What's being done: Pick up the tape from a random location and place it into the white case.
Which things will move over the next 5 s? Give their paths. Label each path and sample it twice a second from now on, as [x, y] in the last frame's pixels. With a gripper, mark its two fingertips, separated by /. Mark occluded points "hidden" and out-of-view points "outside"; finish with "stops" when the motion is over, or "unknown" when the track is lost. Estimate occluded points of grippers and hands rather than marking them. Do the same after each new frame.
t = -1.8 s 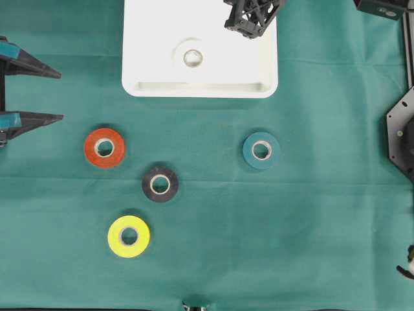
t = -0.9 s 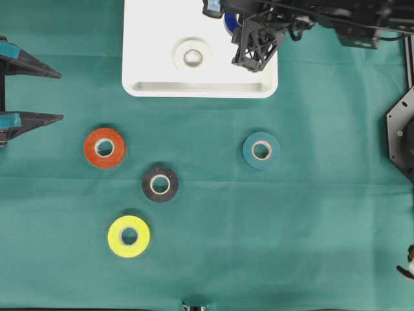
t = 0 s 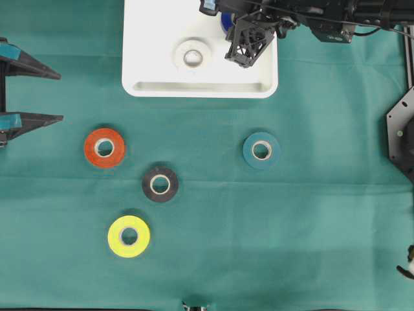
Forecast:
robot's right gripper: [227, 37]/[234, 24] [221, 46]/[239, 14] [229, 21]/outside [239, 1]/outside [222, 39]/outside [207, 125]/[213, 77] [229, 123]/[235, 73] [295, 116]/[300, 65] [314, 131]/[316, 88] [313, 135]/[314, 92] [313, 135]/[314, 92]

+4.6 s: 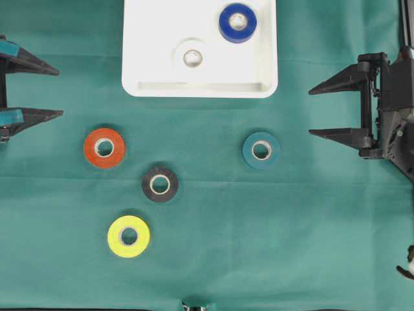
robot's left gripper: [59, 70]/[62, 116] [63, 80]/[62, 128] [66, 84]/[63, 133] [111, 98]/[106, 146] [201, 112]/[197, 160] [267, 119]/[264, 169] [286, 125]/[283, 175] [281, 130]/[278, 177] [285, 125]/[282, 173] [283, 126]/[280, 174] [272, 133]/[270, 177]

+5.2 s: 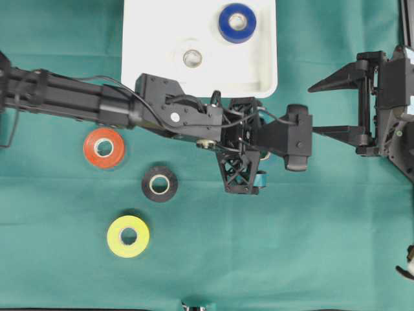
teal tape roll: [261, 150] [261, 150] [261, 150] [261, 150] [261, 150] [263, 146] [266, 140] [270, 133] [276, 126] [282, 120] [280, 105]
robot's left gripper: [266, 137]/[264, 179] [264, 142]/[261, 182] [263, 145]/[260, 184] [261, 151]/[259, 175] [259, 159]/[259, 169] [257, 160]/[257, 169] [263, 152]/[262, 163] [274, 142]/[274, 154] [285, 132]/[284, 146] stops

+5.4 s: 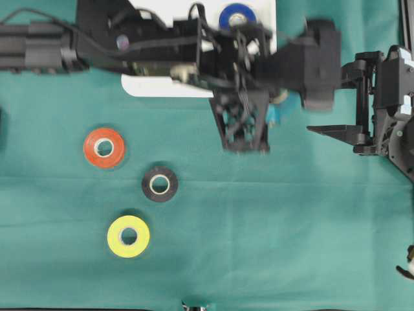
teal tape roll: [279, 94] [242, 18] [214, 0] [180, 0] [159, 0] [158, 0] [160, 13] [160, 26] [158, 33] [158, 39] [158, 41]
robot's left gripper: [278, 99]/[278, 113] [243, 8]/[246, 20] [225, 2]/[228, 14] [182, 1]/[185, 12] [162, 1]/[166, 13] [163, 1]/[167, 12] [169, 22]/[173, 32] [168, 38]/[171, 47] [164, 40]/[167, 48] [161, 30]/[174, 67] [161, 29]/[175, 66]

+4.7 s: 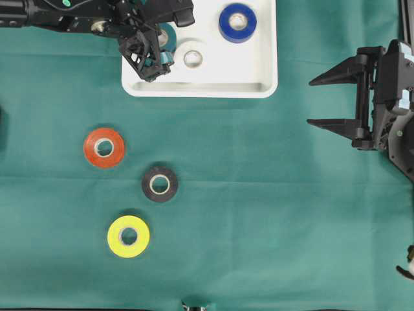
robot's left gripper: [161, 29]/[174, 67] [162, 21]/[176, 60] outside/[180, 37] outside/[180, 34] [176, 49]/[181, 97] [184, 69]/[185, 119] [159, 65]/[160, 116] [124, 61]/[124, 115] [109, 67]/[110, 118] [107, 69]/[108, 120] [111, 78]/[109, 130]
robot's right gripper: [311, 124]/[315, 83] [311, 124]/[315, 83] [311, 124]/[315, 83] [311, 124]/[315, 83] [311, 124]/[315, 83] [311, 123]/[315, 83] [310, 122]/[314, 81] [309, 121]/[313, 80] [309, 121]/[313, 79] [308, 121]/[311, 79] [306, 122]/[308, 79]

